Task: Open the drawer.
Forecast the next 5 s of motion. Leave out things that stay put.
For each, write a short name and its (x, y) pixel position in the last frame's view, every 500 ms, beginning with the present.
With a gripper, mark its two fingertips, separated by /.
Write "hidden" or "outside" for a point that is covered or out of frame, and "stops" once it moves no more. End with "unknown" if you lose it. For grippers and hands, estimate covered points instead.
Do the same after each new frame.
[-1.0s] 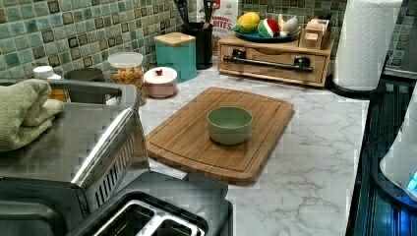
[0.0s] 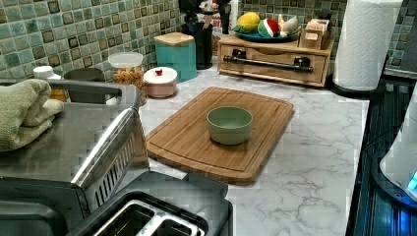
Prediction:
wooden drawer with black handle: (275, 59) (275, 59) (275, 59) (275, 59) (275, 59) (275, 59) (275, 59) (275, 59) (275, 59) (274, 60) (269, 66)
robot gripper: (196, 35)/(225, 34) (214, 38)/(235, 37) (231, 37)/(244, 32) (244, 35)/(253, 26) (254, 44)/(261, 33) (260, 61)/(267, 49) (262, 76)/(269, 63) (257, 80)/(264, 66) (255, 82)/(262, 68) (253, 86)/(261, 71) (245, 94)/(254, 78)

